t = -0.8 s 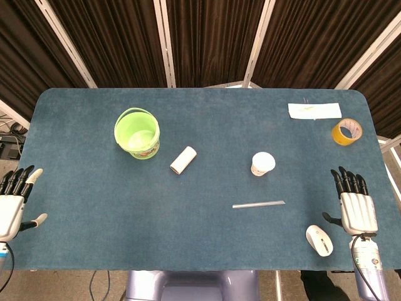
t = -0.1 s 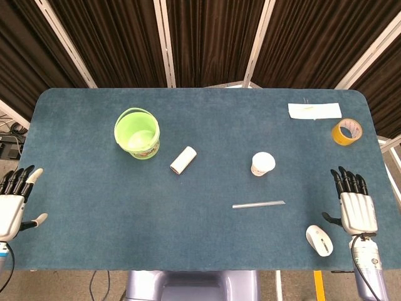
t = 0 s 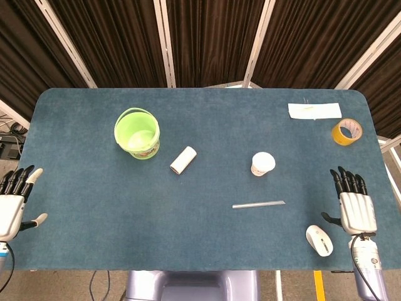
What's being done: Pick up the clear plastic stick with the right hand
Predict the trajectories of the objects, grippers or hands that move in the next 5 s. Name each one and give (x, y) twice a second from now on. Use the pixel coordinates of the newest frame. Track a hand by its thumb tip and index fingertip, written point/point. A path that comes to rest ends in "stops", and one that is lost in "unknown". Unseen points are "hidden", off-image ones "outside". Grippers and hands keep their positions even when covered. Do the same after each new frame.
clear plastic stick: (259, 204) (259, 204) (259, 204) (259, 204) (259, 204) (259, 204) (259, 204) (258, 205) (256, 206) (264, 196) (272, 176)
right robot hand: (322, 213)/(331, 170) (318, 214)/(326, 171) (299, 218)/(299, 194) (276, 218)/(275, 202) (272, 209)/(272, 195) (268, 202)/(268, 190) (266, 203)/(266, 191) (262, 205)/(262, 194) (260, 206)/(260, 196) (267, 197)/(267, 189) (274, 180)/(274, 173)

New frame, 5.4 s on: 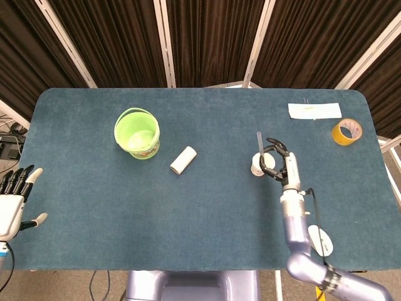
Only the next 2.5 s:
clear plastic stick: (262, 153) (263, 139) (270, 139) (274, 143) (269, 149) (253, 159)
right robot hand: (261, 158)/(262, 151) (261, 147)/(264, 140) (267, 146)/(270, 141) (272, 150)/(275, 145) (270, 155)/(273, 149) (265, 159)/(269, 150)

